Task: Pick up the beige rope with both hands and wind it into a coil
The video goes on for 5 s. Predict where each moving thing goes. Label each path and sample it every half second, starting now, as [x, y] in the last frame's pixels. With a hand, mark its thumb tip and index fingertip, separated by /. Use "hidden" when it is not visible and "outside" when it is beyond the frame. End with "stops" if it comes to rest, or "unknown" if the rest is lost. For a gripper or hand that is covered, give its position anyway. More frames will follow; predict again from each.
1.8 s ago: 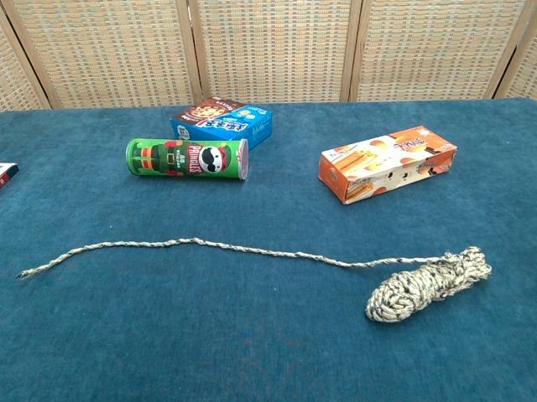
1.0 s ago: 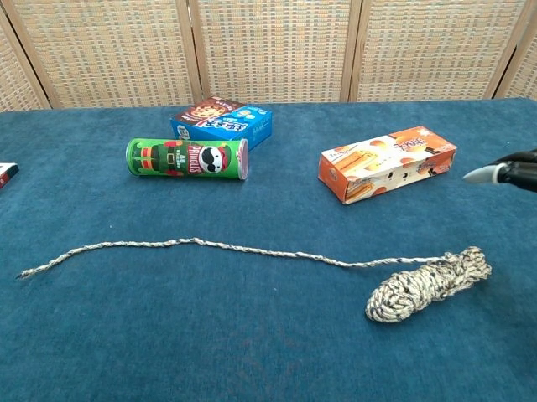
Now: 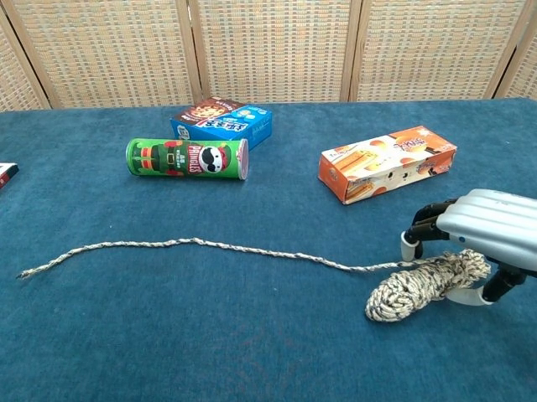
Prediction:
beige rope: [362, 271] [360, 264] [362, 258] [364, 254] [365, 254] [365, 254] [366, 254] [366, 250] [364, 243] [314, 175] [278, 115]
left robot hand: outside outside [0, 219]/[30, 174] [69, 233]/[85, 200] [94, 244]/[103, 225] [104, 248]/[110, 236] [110, 250]/[113, 242] [106, 244]/[108, 240] [98, 232]/[101, 230] [104, 197]/[109, 196] [114, 172]/[121, 173]
right robot hand: [446, 294]/[408, 260] [437, 280]/[413, 255] [440, 269]/[419, 244] [441, 264]/[421, 239] [442, 264]/[421, 239] [442, 265]/[421, 239] [442, 264]/[422, 238] [443, 262]/[423, 236] [441, 256]/[420, 229] [374, 177]/[358, 145] [320, 107]/[311, 77]

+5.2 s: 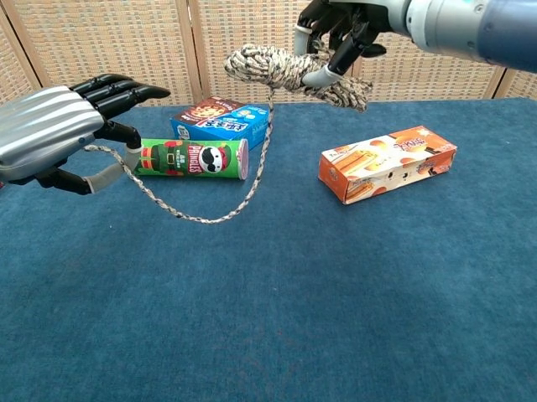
beige rope: [271, 94] [262, 113] [261, 122] [248, 142] [224, 147] [204, 118] [191, 76] [204, 55] [225, 48] [249, 43] [265, 53]
left robot hand: [122, 168]/[128, 170] [151, 94]/[161, 98] [199, 0]/[211, 0] [245, 0]/[257, 0] [231, 0]/[243, 0] [202, 12]/[212, 11] [180, 37]/[186, 34] [148, 70]/[152, 65] [130, 88]/[136, 88] [105, 105]/[112, 106] [101, 129]/[109, 132]
right robot hand: [303, 80]/[300, 56] [281, 107]/[279, 87] [270, 131]/[266, 108] [257, 155]/[250, 131] [238, 160]/[228, 134] [221, 128]/[214, 101] [206, 83]/[207, 56] [211, 52]/[218, 30] [221, 27]/[228, 9] [250, 15]/[258, 1] [277, 37]/[288, 20]

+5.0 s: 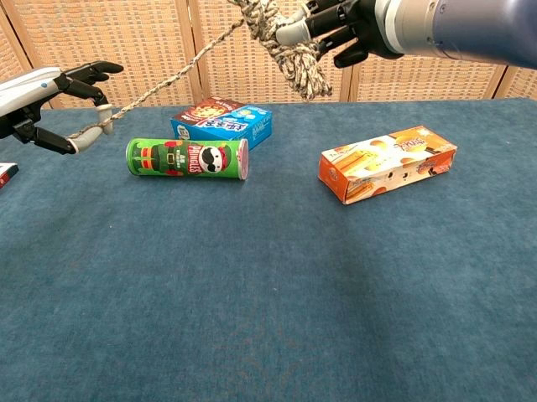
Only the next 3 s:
beige rope: [265, 52] [267, 64] [260, 92] [240, 115] [215, 106] [205, 71] [217, 49]
left robot hand: [101, 129]/[108, 131] [107, 132]/[116, 136] [168, 58]/[178, 66] [201, 9]/[213, 10] [196, 6]/[207, 12] [176, 32]/[185, 33] [166, 67]/[175, 70]
right robot hand: [276, 36]/[288, 18] [284, 54]/[295, 36] [270, 97]/[276, 74] [247, 124]/[246, 99] [224, 114]/[222, 88] [213, 75]/[216, 48] [216, 46]/[223, 22]

